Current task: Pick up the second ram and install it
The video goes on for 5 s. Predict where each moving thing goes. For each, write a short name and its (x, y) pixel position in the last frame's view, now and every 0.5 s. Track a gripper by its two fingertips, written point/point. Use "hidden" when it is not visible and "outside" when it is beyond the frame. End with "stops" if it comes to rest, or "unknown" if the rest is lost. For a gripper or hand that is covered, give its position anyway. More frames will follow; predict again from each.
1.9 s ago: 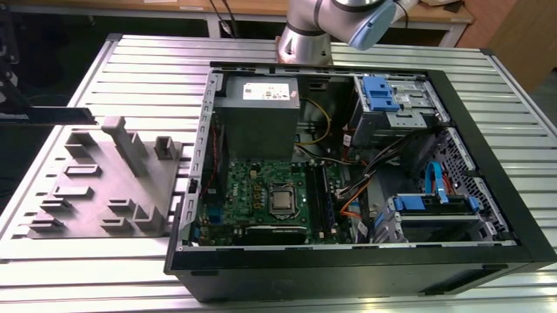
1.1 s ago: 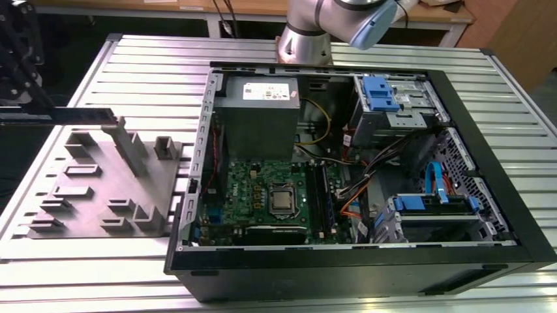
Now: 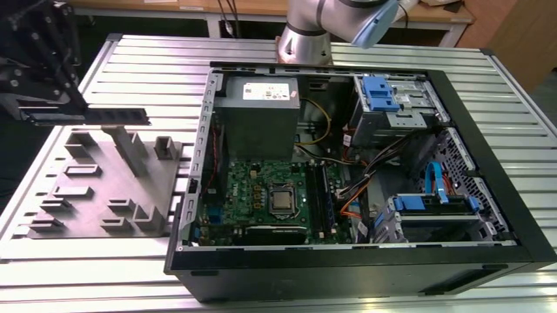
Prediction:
blue RAM stick: (85, 116) (103, 116) (120, 117) (136, 117) (152, 117) (168, 117) (183, 117) (197, 117) (210, 117) (224, 117) (239, 117)
gripper: (78, 125)/(78, 125) (95, 124)/(95, 124) (113, 124)/(113, 124) (130, 124)/(130, 124) (146, 123)/(146, 123) (162, 123)/(162, 123) (177, 123)/(177, 123) (191, 123)/(191, 123) (204, 123)/(204, 123) (218, 122)/(218, 122) (232, 122)/(232, 122)

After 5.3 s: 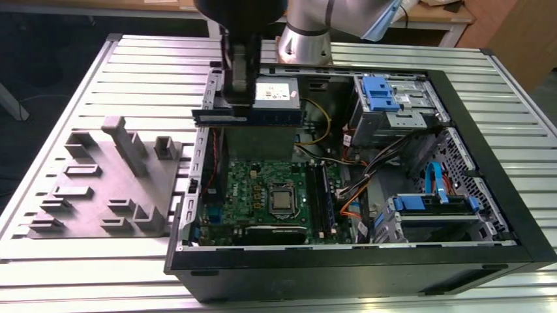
blue RAM stick: (248, 117) (262, 118) (275, 118) (287, 118) (297, 119) (301, 119) (302, 120) (302, 122) (302, 125) (302, 131) (301, 136)
gripper: (240, 122)/(240, 122) (254, 122)/(254, 122) (268, 122)/(268, 122) (283, 121)/(283, 121) (294, 121)/(294, 121) (295, 121)/(295, 121) (296, 122)/(296, 122) (297, 125)/(297, 125) (297, 129)/(297, 129) (297, 134)/(297, 134) (297, 139)/(297, 139)

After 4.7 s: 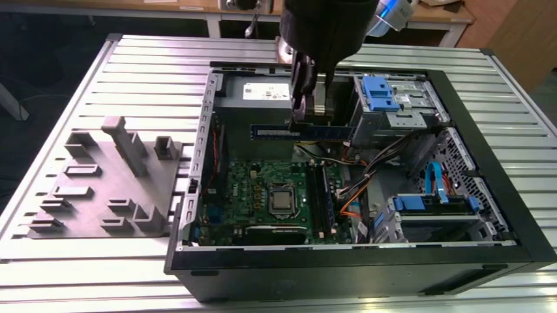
blue RAM stick: (302, 133) (301, 137) (300, 143) (299, 147) (298, 151) (297, 155) (297, 158) (297, 159) stops
gripper: (297, 136)/(297, 136) (296, 141)/(296, 141) (296, 145)/(296, 145) (296, 150)/(296, 150) (295, 154)/(295, 154) (295, 158)/(295, 158) (295, 161)/(295, 161) (295, 162)/(295, 162) stops

